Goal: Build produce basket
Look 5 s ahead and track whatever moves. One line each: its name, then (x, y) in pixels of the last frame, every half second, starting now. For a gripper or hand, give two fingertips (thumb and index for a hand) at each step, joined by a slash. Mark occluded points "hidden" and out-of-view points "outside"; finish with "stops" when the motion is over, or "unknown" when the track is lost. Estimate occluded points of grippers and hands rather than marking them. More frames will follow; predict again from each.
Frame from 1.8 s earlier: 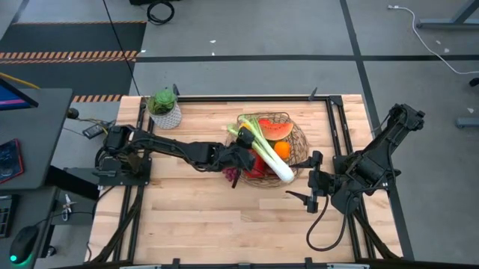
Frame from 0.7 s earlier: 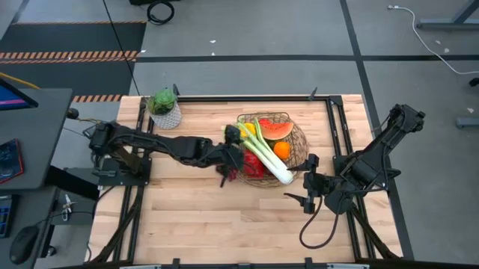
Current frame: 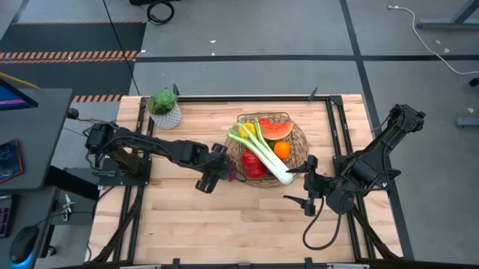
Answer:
robot's left gripper: (224, 167)/(220, 177) (231, 162)/(225, 178) (232, 158)/(223, 172) (232, 159)/(223, 173) (231, 156)/(224, 166) (229, 158)/(226, 164) (229, 160)/(226, 164) (226, 159)/(224, 162) (222, 166)/(222, 169) (223, 165)/(222, 167) (228, 162)/(225, 162)

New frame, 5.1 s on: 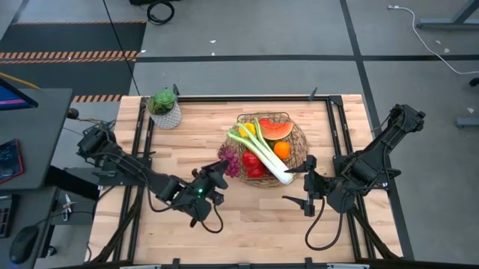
purple grape bunch: (230, 161) (234, 162) (239, 167) (243, 168) (245, 167) (245, 166) (246, 161) (248, 152) (255, 140) (270, 135) (278, 134)
robot's left gripper: (228, 161)/(225, 161) (231, 160)/(230, 163) (236, 164)/(238, 170) (239, 165)/(241, 172) (241, 168)/(243, 173) (241, 167)/(243, 172) (242, 158)/(243, 165) (245, 145)/(245, 154) (250, 133)/(252, 143) (265, 132)/(267, 141) (274, 129)/(275, 138)
robot's right gripper: (283, 196)/(285, 172) (283, 196)/(285, 172) (283, 196)/(284, 173) (283, 196)/(284, 173) (283, 197)/(284, 173) (283, 197)/(284, 173) (283, 196)/(284, 173) (281, 195)/(283, 172) (281, 195)/(283, 171) (292, 191)/(293, 167) (293, 185)/(297, 162)

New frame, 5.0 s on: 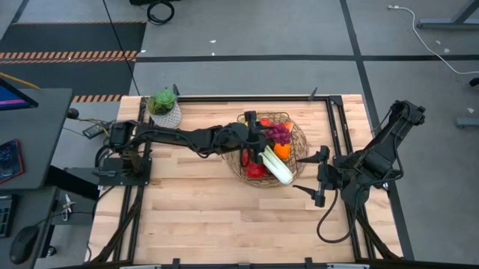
robot's left gripper: (274, 129)/(275, 138) (271, 127)/(273, 141) (267, 129)/(269, 142) (253, 144)/(255, 157) (232, 145)/(235, 157) (206, 133)/(211, 143) (188, 129)/(192, 138) (183, 135)/(186, 144) (187, 144)/(188, 152) stops
robot's right gripper: (293, 185)/(297, 162) (294, 185)/(297, 162) (291, 177)/(297, 155) (293, 163)/(302, 144) (301, 161)/(309, 143) (299, 159)/(305, 141) (314, 158)/(312, 137) (313, 156)/(311, 138) (310, 156)/(308, 140) (303, 156)/(302, 142) (301, 152)/(302, 138)

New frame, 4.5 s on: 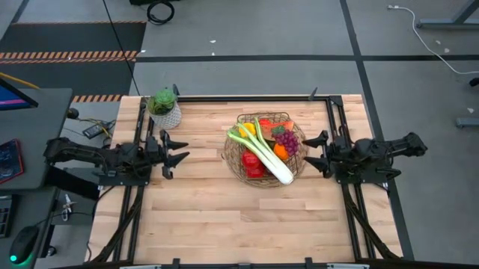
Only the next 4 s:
human hand: outside outside outside outside outside outside (3, 250)/(15, 233) (8, 243)/(22, 227) (10, 242)/(24, 227)

